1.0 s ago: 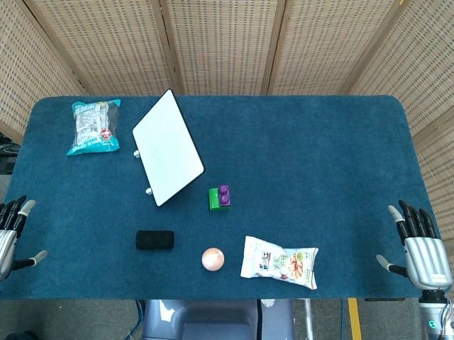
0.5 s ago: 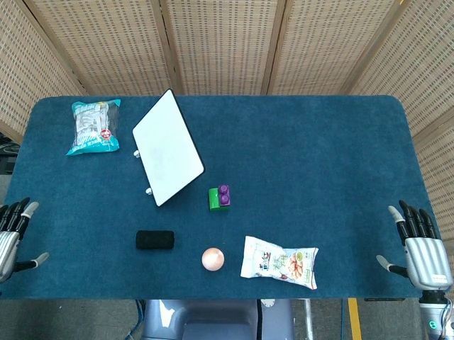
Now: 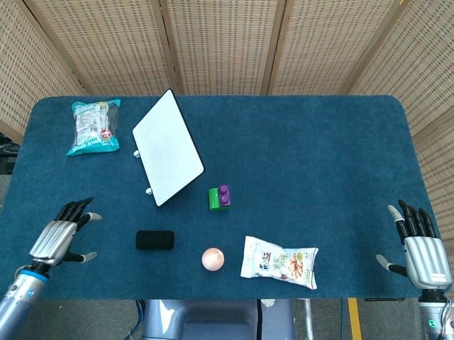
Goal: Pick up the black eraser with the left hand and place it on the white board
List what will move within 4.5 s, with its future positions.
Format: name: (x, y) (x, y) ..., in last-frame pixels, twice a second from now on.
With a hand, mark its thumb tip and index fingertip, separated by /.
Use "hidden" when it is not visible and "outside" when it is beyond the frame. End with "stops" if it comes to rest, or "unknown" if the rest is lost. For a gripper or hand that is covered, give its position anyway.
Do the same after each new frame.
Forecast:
black eraser: (155, 239) (155, 239) (155, 240) (153, 237) (148, 222) (144, 179) (156, 157) (166, 157) stops
left hand: (96, 254)/(101, 217) (134, 251)/(140, 223) (154, 254)/(160, 227) (152, 250)/(157, 226) (148, 233)/(150, 210) (147, 192)/(142, 168) (160, 169)/(153, 147) (170, 169)/(163, 148) (172, 170)/(158, 130) (156, 169)/(140, 121)

